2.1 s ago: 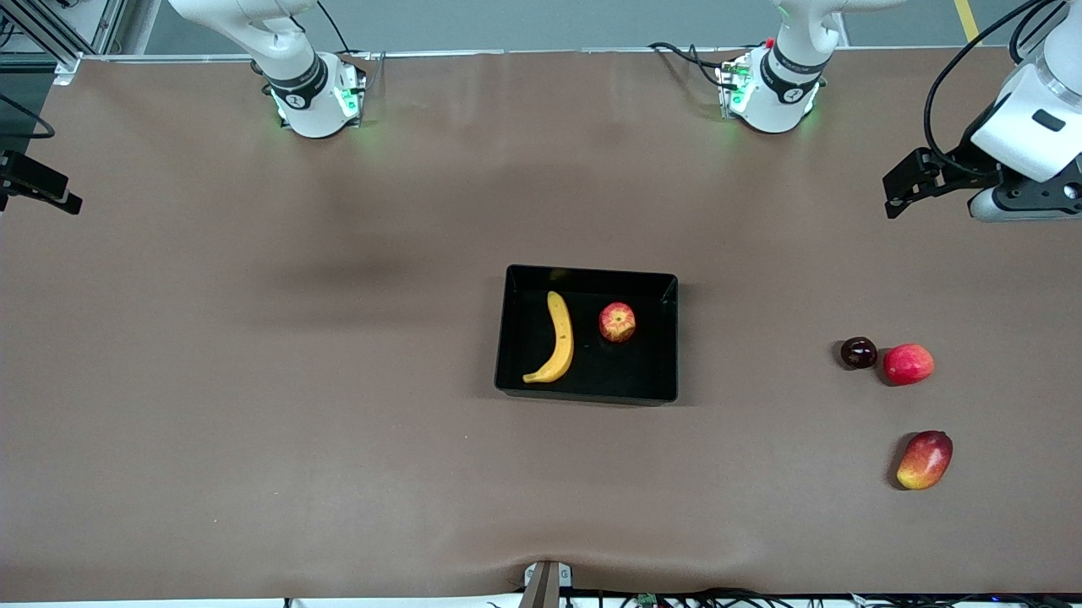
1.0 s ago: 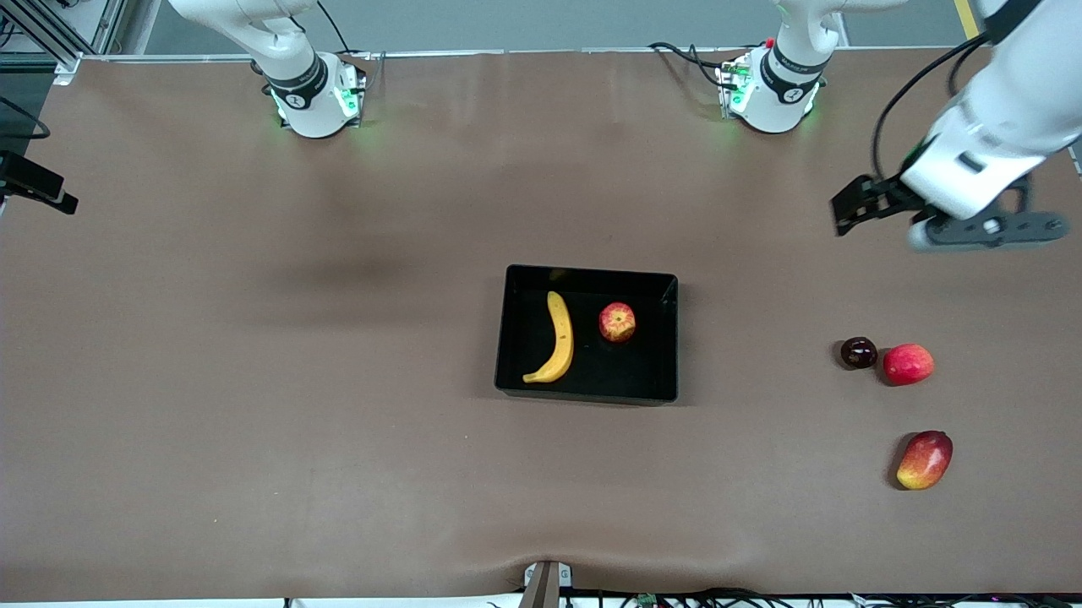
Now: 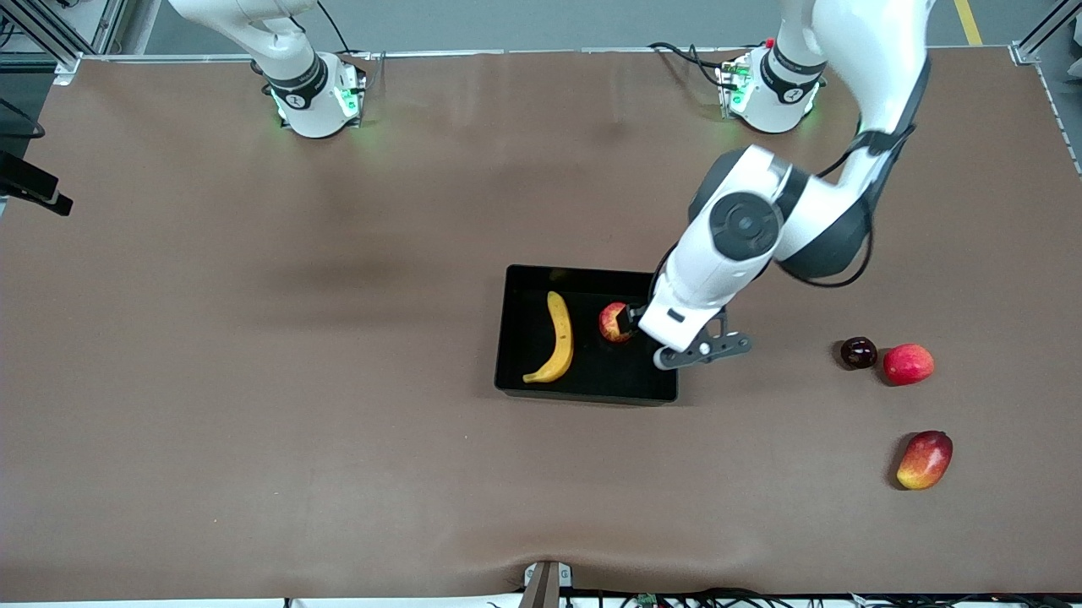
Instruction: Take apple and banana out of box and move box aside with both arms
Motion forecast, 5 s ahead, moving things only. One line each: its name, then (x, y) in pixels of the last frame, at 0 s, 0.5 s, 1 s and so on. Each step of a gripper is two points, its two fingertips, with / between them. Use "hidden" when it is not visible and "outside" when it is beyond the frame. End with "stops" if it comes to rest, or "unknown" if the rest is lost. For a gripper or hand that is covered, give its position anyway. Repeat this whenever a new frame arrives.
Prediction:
red-yellow apple: (617, 321) hidden hidden hidden hidden hidden (708, 378) (781, 390) (808, 381) hidden hidden
robot's left gripper: (632, 332)/(684, 322) (617, 347)/(663, 334) (597, 336)/(640, 320) (596, 331)/(636, 313) (600, 329)/(628, 317) (601, 344)/(631, 330) (675, 367)/(709, 353) (769, 384)/(804, 374) (798, 381)/(830, 373) (797, 376)/(829, 370) (802, 393)/(849, 382)

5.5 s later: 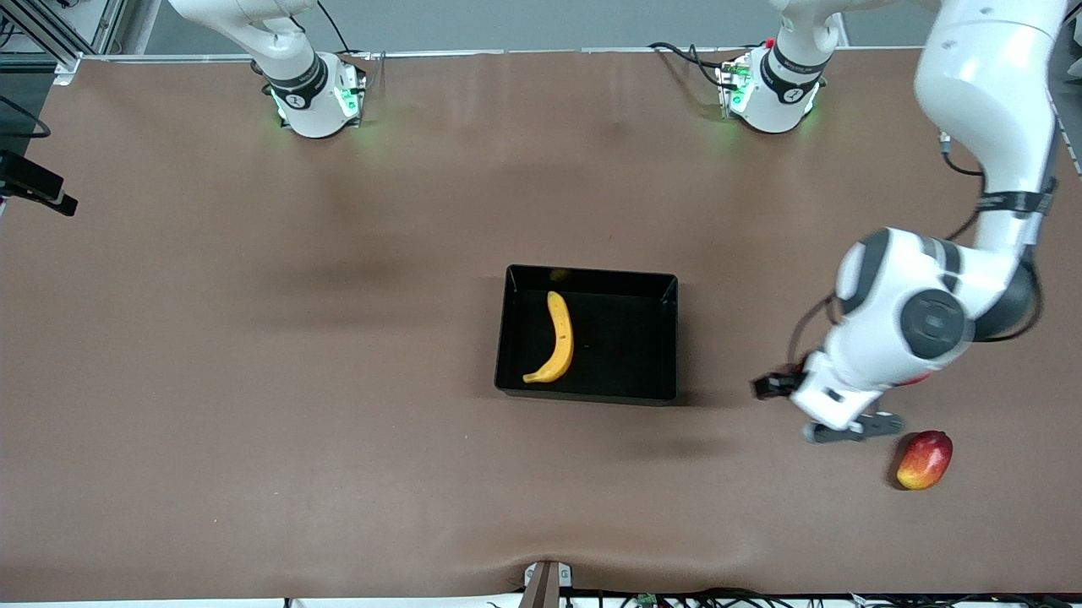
yellow banana: (555, 339) (555, 339) (555, 339) (555, 339) (555, 339) (555, 339) (558, 351) (581, 371) (659, 380) (779, 404) (855, 419)
robot's left gripper: (760, 394)/(812, 387) (632, 356)/(683, 350) (566, 348)/(614, 347) (544, 339)/(590, 341) (537, 338)/(582, 341) (544, 340)/(577, 343) (559, 355)/(575, 356) (579, 372)/(596, 372) (656, 377)/(676, 377) (791, 413)/(811, 415) (870, 425)/(890, 430)
robot's right gripper: (2, 206)/(72, 209) (2, 206)/(72, 209) (15, 222)/(82, 225) (10, 240)/(77, 244) (16, 251)/(78, 256) (45, 267)/(104, 272) (71, 268)/(128, 271) (163, 286)/(218, 281) (240, 312)/(291, 303) (356, 358)/(407, 352) (444, 379)/(493, 373)

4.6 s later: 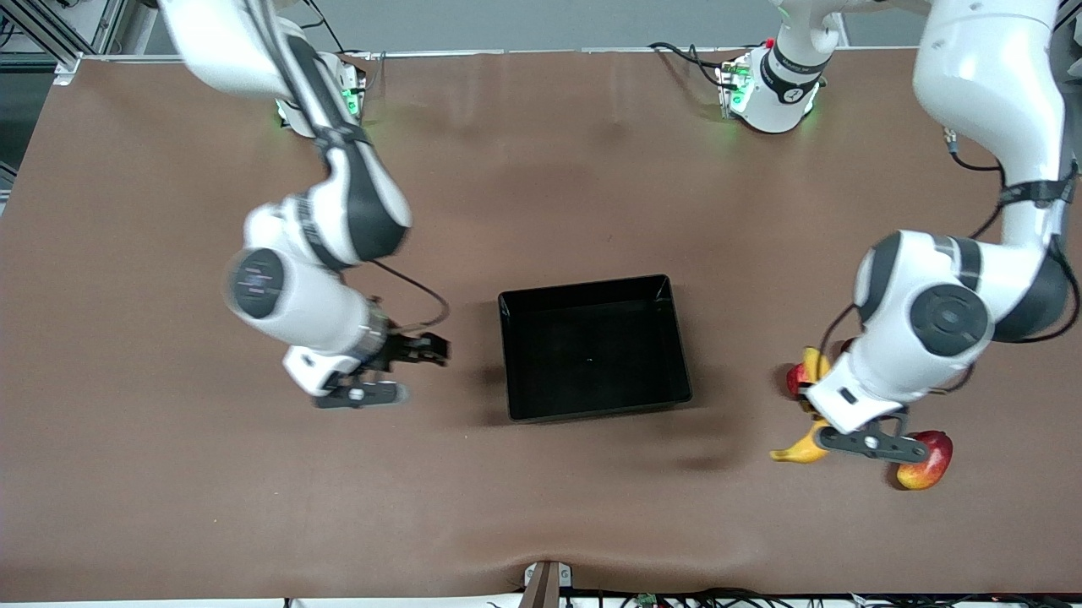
yellow banana: (813, 410) (872, 422) (856, 430) stops
black rectangular box: (593, 348) (593, 348) (593, 348) (567, 349) (536, 349) (441, 343) (322, 330) (254, 323) (235, 320) stops
robot's left gripper: (819, 416)/(839, 419) (880, 430)/(899, 434) (863, 437)/(880, 441) (858, 437)/(886, 443) (859, 441)/(913, 450) (875, 419)/(935, 422) (916, 382)/(987, 383) (934, 322)/(1010, 321) (944, 274)/(1024, 272) (933, 237)/(1012, 235) (919, 211)/(996, 210)
robot's right gripper: (392, 367)/(443, 362) (454, 376)/(502, 371) (480, 368)/(517, 365) (494, 366)/(499, 366) (460, 354)/(462, 354) (345, 349)/(348, 349) (219, 339)/(222, 339) (160, 335)/(163, 335) (149, 327)/(151, 326) (154, 323)/(166, 322) (125, 338)/(164, 330)

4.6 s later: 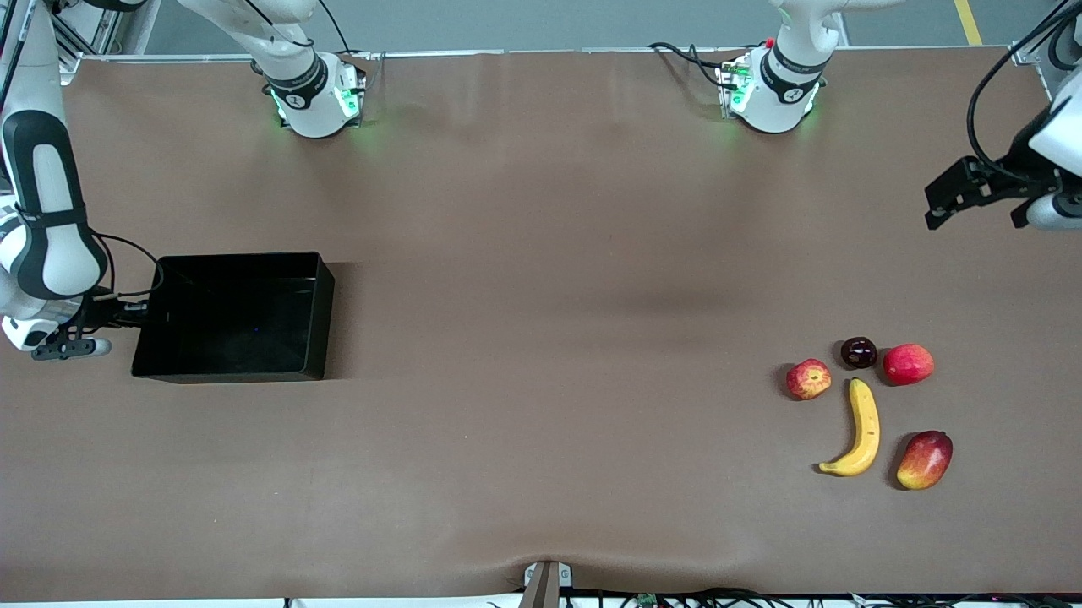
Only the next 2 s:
robot's left gripper: (931, 226)/(1009, 224) (916, 212)/(993, 211) (906, 211)/(981, 211) stops
robot's right gripper: (151, 324)/(171, 321) (101, 341)/(141, 333) (59, 331)/(102, 337) (69, 282)/(132, 287) (27, 210)/(94, 216)

